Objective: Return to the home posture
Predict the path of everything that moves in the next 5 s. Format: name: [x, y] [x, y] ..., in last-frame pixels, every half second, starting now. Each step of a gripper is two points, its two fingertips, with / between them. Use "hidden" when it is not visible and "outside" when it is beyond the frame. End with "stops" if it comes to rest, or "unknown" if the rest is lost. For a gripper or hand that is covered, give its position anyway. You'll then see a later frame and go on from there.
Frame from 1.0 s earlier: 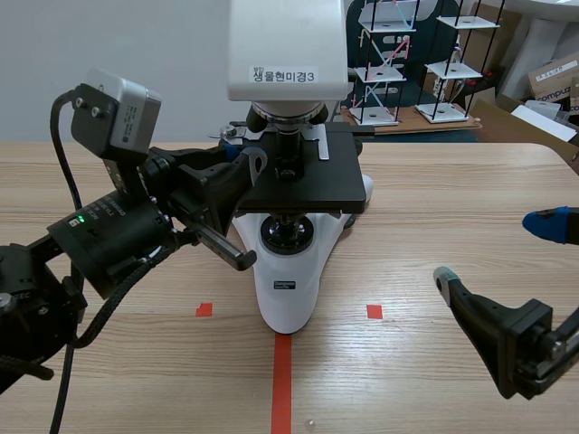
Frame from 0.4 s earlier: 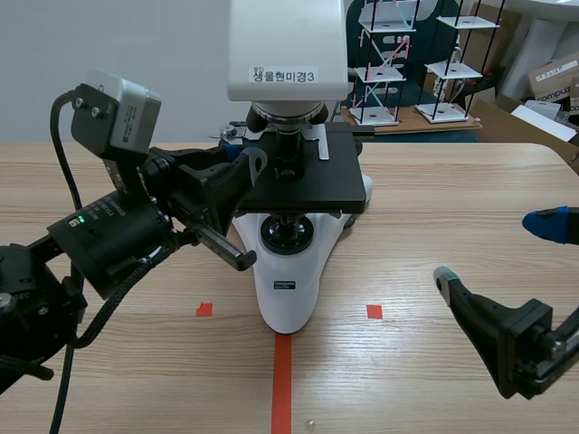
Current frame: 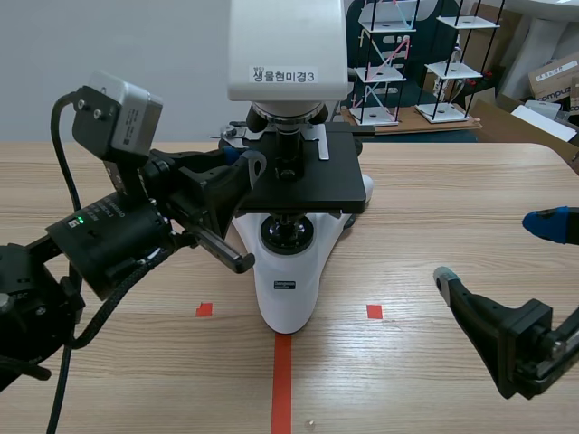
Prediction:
robot's left gripper: [254, 161]/[254, 161] [234, 154]/[234, 154] [141, 192]/[191, 223] [61, 232]/[142, 290] [43, 257]/[124, 316] [49, 226]/[133, 286] [61, 214]/[143, 275] stops

